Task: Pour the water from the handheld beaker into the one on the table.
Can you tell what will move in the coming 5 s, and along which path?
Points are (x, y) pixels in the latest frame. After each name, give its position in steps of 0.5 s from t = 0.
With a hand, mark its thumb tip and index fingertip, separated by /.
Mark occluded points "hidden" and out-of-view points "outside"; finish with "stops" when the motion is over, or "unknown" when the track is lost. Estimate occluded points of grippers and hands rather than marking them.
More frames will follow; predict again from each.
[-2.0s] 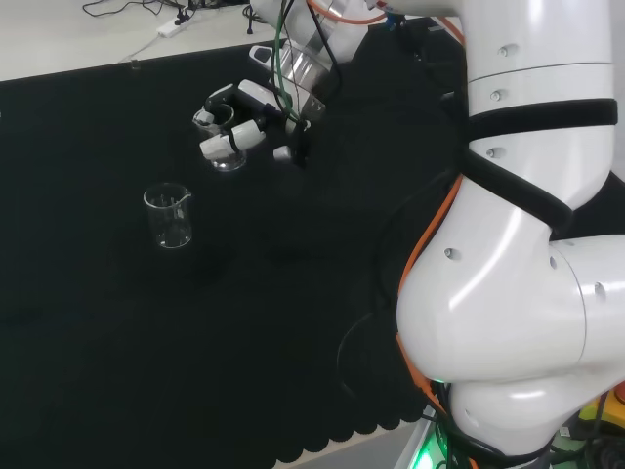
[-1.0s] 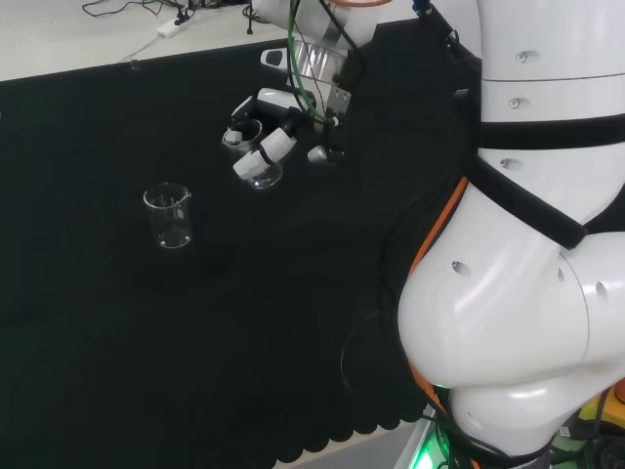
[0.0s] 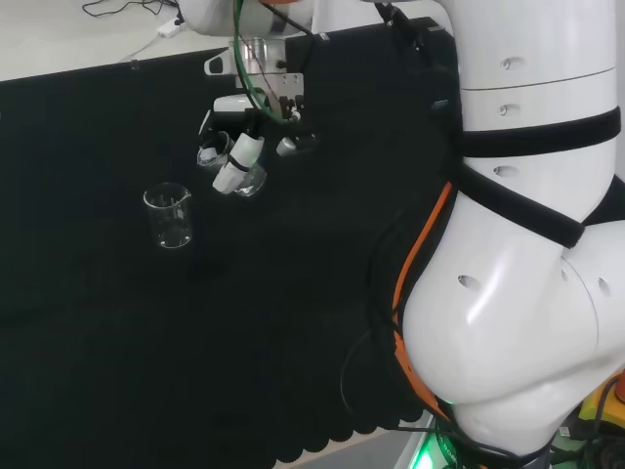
clear glass beaker: (231, 164) (223, 167) (218, 172) (212, 176) (208, 178) (205, 179) (202, 178) (199, 177) (197, 176) stops
white and black robot hand: (220, 188)/(207, 156) (214, 191)/(199, 160) (210, 199)/(192, 168) (205, 205)/(187, 175) (202, 207)/(184, 178) (200, 208)/(181, 180) (198, 208)/(179, 181) (197, 207)/(177, 181) (195, 206)/(176, 182) stops

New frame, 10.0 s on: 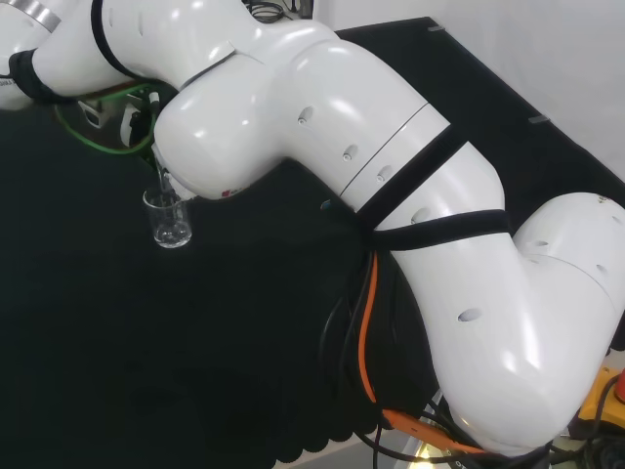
clear glass beaker: (188, 169) (188, 169) (190, 170) (190, 170) (189, 170) (186, 168) (190, 164) (192, 159) (193, 152) (193, 145) (193, 140)
white and black robot hand: (188, 195)/(173, 179) (188, 195)/(173, 179) (190, 196)/(175, 180) (190, 196)/(174, 180) (189, 196)/(173, 179) (186, 194)/(171, 178) (189, 192)/(172, 172) (190, 188)/(172, 165) (187, 181)/(170, 153) (184, 174)/(168, 141) (182, 168)/(166, 132)

